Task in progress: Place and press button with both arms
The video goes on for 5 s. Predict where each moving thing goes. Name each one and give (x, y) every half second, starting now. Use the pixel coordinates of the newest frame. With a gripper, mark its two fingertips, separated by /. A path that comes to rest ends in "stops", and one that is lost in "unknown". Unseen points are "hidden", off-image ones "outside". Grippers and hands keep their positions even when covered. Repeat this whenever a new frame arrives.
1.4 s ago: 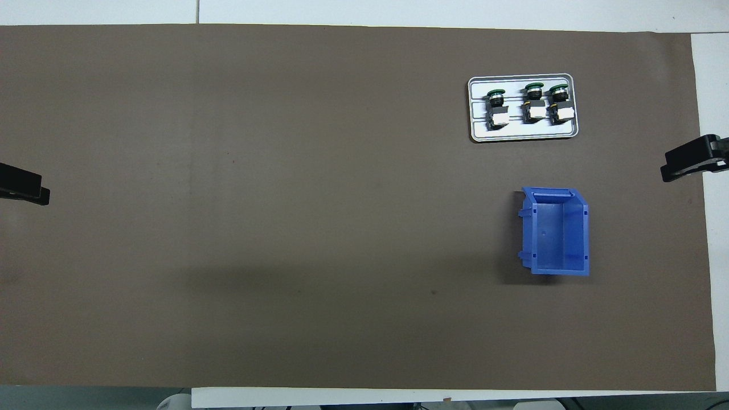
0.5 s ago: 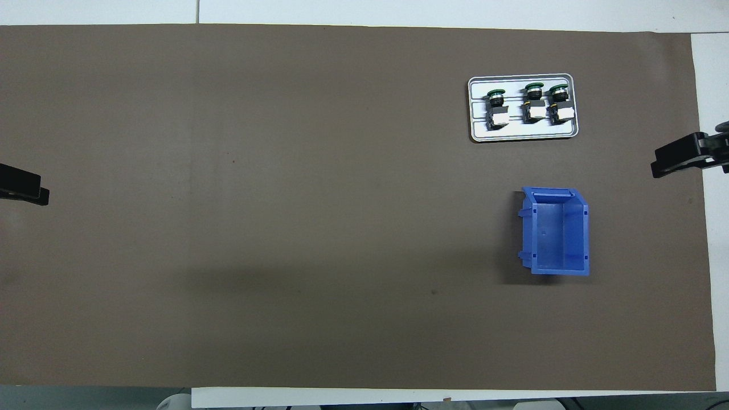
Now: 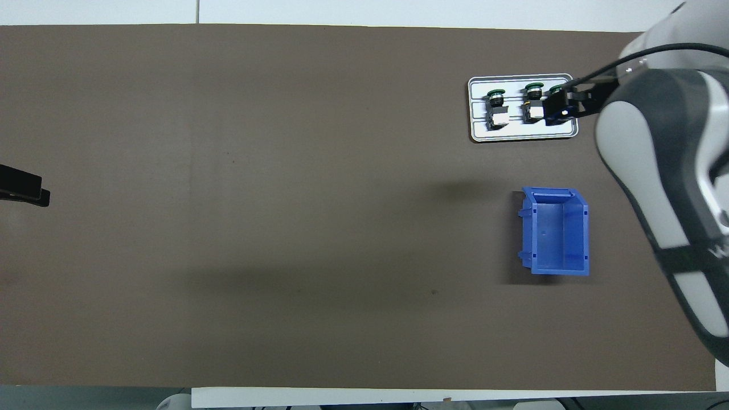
green push button switch: (497, 109) hidden hidden hidden hidden hidden hidden hidden hidden hidden (359, 200)
robot's right gripper: (603, 118)/(549, 120) (536, 97)/(493, 97) (520, 101)/(480, 102) (512, 118)/(478, 119) (507, 123)/(490, 123) (474, 137)/(456, 134) (397, 175)/(380, 167) (355, 199)/(346, 184) (355, 203)/(351, 186) (353, 208)/(351, 192) (347, 207)/(343, 167)

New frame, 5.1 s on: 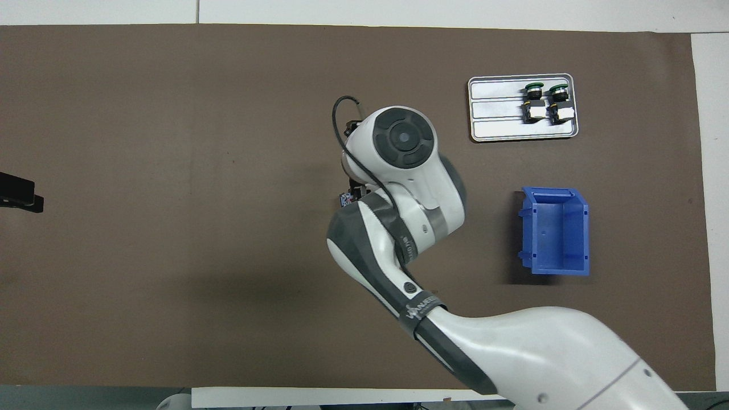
robot's left gripper: (33, 205)/outside (50, 198)/outside (122, 190)/(67, 226) (200, 176)/(161, 218) (261, 165)/(236, 207) (300, 168)/(286, 212) (344, 175)/(338, 217) (355, 169)/(353, 210) (362, 173)/(362, 212) (366, 177)/(366, 209) (364, 180)/(364, 209)
robot's right gripper: (354, 191)/(351, 147) (471, 150)/(461, 98) (619, 167)/(582, 120) (709, 190)/(645, 172) outside/(668, 183) (714, 184)/(650, 186) (709, 182)/(645, 186) (721, 184)/(655, 188) stops

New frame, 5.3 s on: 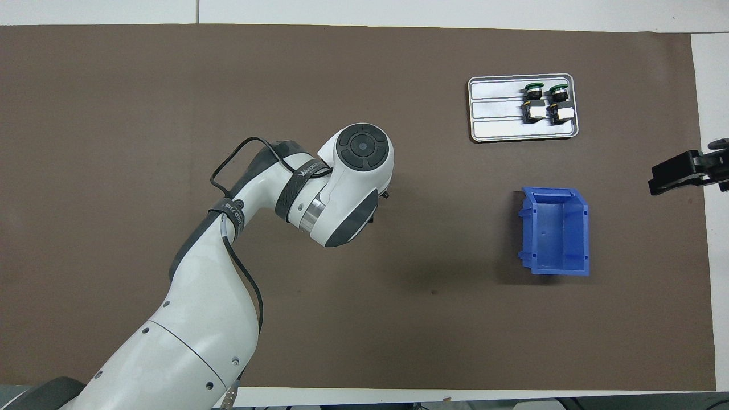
green push button switch: hidden hidden hidden (331, 178) (338, 181) (343, 183) (339, 183) (330, 182) (319, 183) (323, 189) (339, 194)
robot's left gripper: (365, 185)/(365, 204) (366, 187)/(366, 201) (356, 165)/(357, 180) (340, 164)/(339, 179) (338, 167)/(338, 181) (349, 177)/(346, 192) (346, 179)/(343, 194) (331, 169)/(331, 184) (320, 175)/(320, 190) (329, 180)/(328, 195) (339, 181)/(339, 197)

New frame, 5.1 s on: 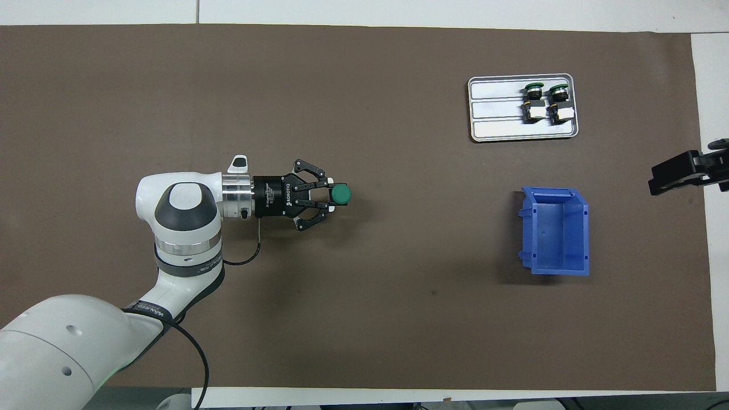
robot's left gripper: (342, 184)/(342, 199) (344, 186)/(345, 201) (346, 185)/(348, 199) (347, 186)/(348, 200) (347, 186)/(349, 200) (347, 185)/(349, 200) (347, 185)/(349, 200) (341, 173)/(346, 212) (340, 170)/(345, 211) (328, 167)/(331, 211) (290, 160)/(288, 207)

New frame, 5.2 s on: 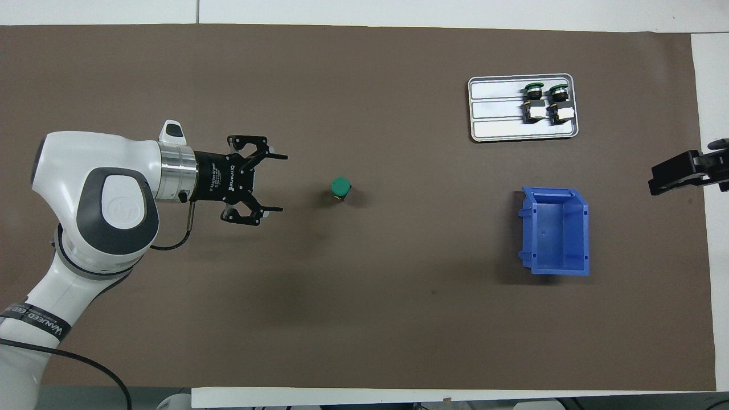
robot's left gripper: (282, 157)/(278, 204) (263, 155)/(248, 201) (258, 167)/(227, 204) (276, 181)/(239, 205) (293, 192)/(259, 202) (313, 193)/(309, 194) (330, 184)/(329, 184) (336, 180)/(335, 180) stops

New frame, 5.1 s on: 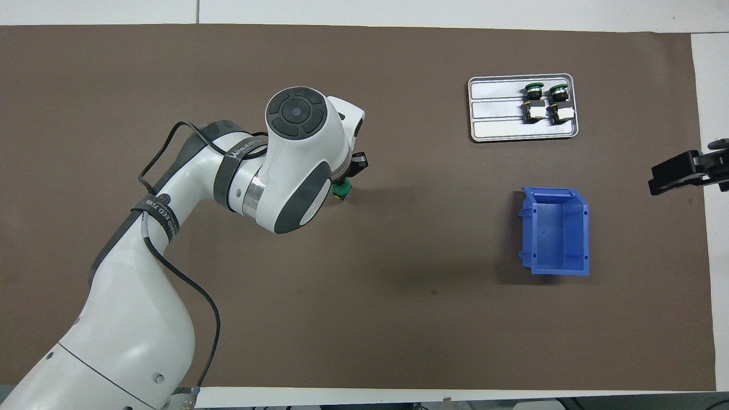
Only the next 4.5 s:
robot's left gripper: (339, 178)/(337, 179) (328, 164)/(314, 170) (285, 147)/(241, 167) (189, 150)/(138, 165) (91, 177)/(34, 189) (41, 199)/outside (35, 199)/outside (25, 202)/outside stops
robot's right gripper: (721, 184)/(655, 188) (721, 184)/(655, 188) (718, 184)/(652, 188) (639, 173)/(578, 173) (453, 168)/(402, 151) (356, 184)/(316, 164) (360, 199)/(324, 181) (363, 197)/(328, 181) (357, 196)/(329, 184) (352, 197)/(337, 192)

